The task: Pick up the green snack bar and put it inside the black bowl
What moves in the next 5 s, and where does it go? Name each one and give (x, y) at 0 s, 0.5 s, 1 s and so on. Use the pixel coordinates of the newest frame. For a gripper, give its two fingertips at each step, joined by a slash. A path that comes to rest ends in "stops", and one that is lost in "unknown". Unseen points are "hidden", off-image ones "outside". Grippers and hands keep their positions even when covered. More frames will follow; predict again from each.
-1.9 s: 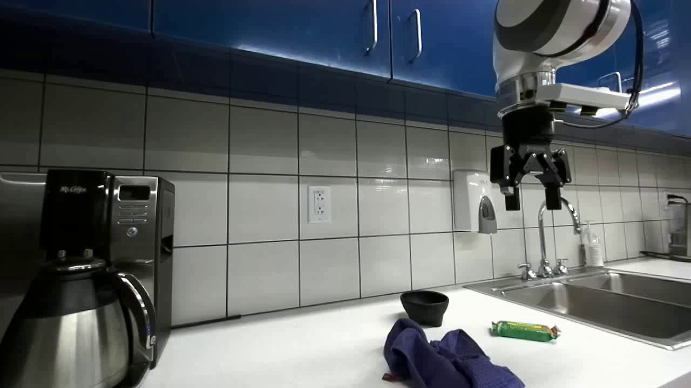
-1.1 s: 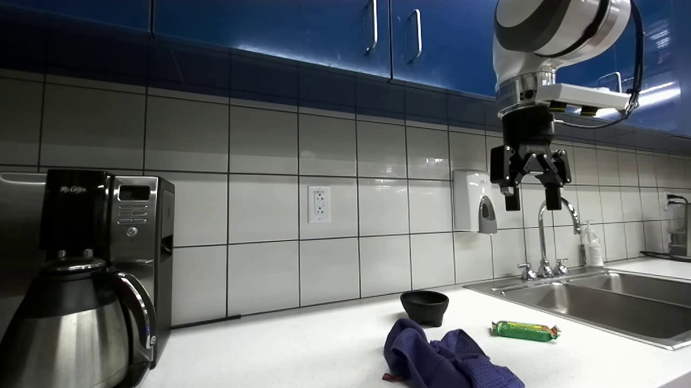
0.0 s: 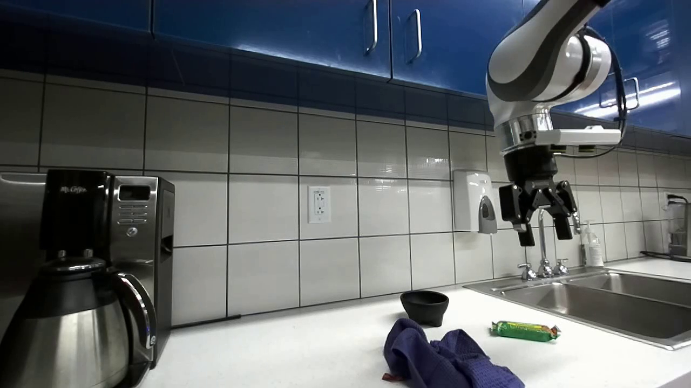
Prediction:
gripper: (562, 239)/(530, 245) (568, 265)/(541, 276) (562, 271)/(545, 280) (543, 271)/(535, 282) (527, 287)/(525, 299) (528, 305)/(529, 317) (516, 306)/(521, 318) (516, 314)/(524, 327) (519, 321)/(527, 335) stops

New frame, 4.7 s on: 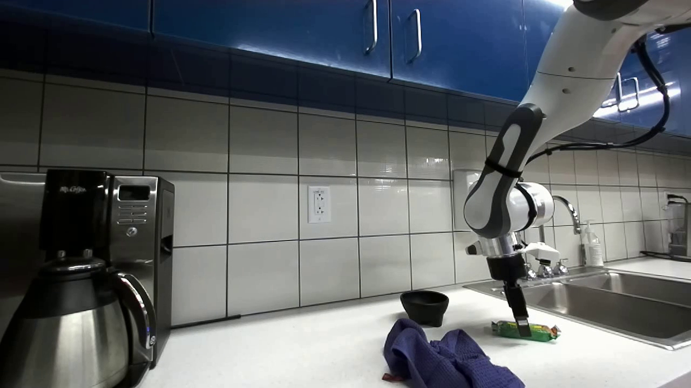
green snack bar: (525, 331) (525, 331) (525, 331) (525, 331) (525, 330) (522, 324) (512, 308) (498, 295) (485, 288) (474, 284) (461, 285)
gripper: (520, 322)/(527, 336) (518, 324)/(526, 338) (517, 324)/(525, 338) (517, 324)/(523, 336) (519, 330)/(522, 336) (518, 327)/(521, 333) (508, 305)/(509, 311) (493, 296)/(493, 302) (483, 287)/(482, 293) (472, 283)/(471, 289) (460, 285)/(457, 290)

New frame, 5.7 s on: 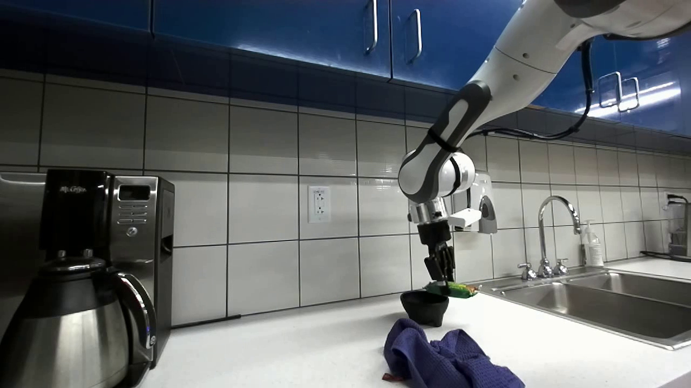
green snack bar: (451, 289) (444, 285) (440, 288) (436, 295) (434, 300) stops
gripper: (451, 289)/(447, 294) (445, 283)/(440, 288) (440, 289)/(434, 294) (440, 290)/(433, 296) (441, 282)/(428, 293) (445, 285)/(430, 294) (457, 282)/(441, 291) (475, 277)/(458, 286) (512, 283)/(493, 293) (554, 292)/(531, 304) (555, 281)/(531, 292)

